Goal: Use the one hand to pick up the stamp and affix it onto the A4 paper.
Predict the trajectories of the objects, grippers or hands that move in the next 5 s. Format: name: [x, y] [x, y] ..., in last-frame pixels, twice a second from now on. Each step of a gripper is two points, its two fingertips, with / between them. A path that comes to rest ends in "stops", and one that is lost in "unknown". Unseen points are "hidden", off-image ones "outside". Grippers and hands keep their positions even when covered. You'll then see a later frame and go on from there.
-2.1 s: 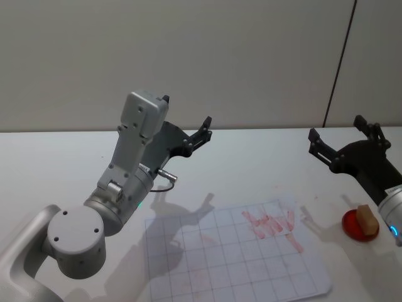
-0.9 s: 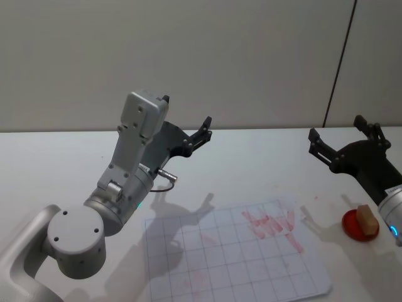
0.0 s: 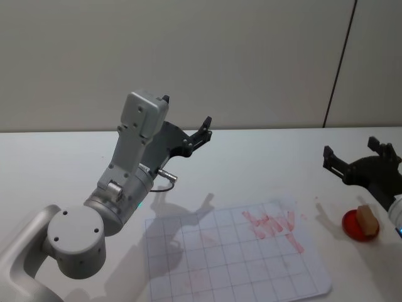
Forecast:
wooden stamp: [367, 220] [367, 220] [367, 220] [367, 220] [367, 221] [366, 222] [364, 221] [361, 204] [350, 178] [321, 181] [293, 205]
round red ink pad: [361, 225] [361, 225] [361, 225] [361, 225] [361, 225] [360, 226] [358, 225] [355, 221] stops
robot's right gripper: [326, 152]/[368, 143] [335, 183]/[376, 175] [344, 205]/[385, 198] [348, 216]/[381, 209] [357, 220]/[373, 216] [359, 225]/[369, 223] [357, 225]/[366, 224] [355, 212]/[364, 211] [350, 171]/[359, 169] [314, 182]/[323, 179] [287, 206]/[295, 202]

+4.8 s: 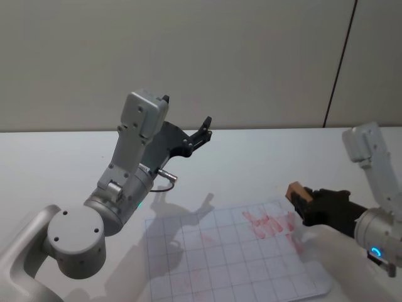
wooden stamp: [300, 196] [286, 216] [280, 227] [276, 235] [276, 237] [276, 229] [284, 201] [313, 199] [341, 197] [359, 204] [360, 209]
robot's right gripper: [294, 198]/[302, 194] [280, 218]/[287, 214] [274, 234]/[281, 229] [272, 243]/[278, 238] [271, 252]/[278, 247] [270, 244]/[277, 239] [274, 198]/[282, 193] [306, 172]/[314, 168] [337, 192]/[346, 189] [353, 211]/[362, 208] [353, 214]/[362, 211]

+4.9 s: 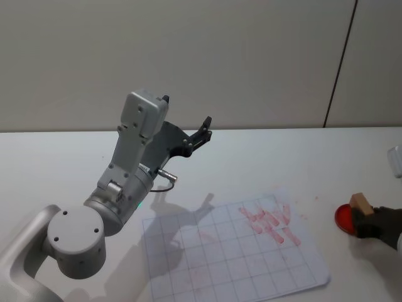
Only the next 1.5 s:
robot's right gripper: [354, 214]/[363, 211] [342, 213]/[361, 207] [332, 199]/[369, 188] [336, 175]/[377, 160]

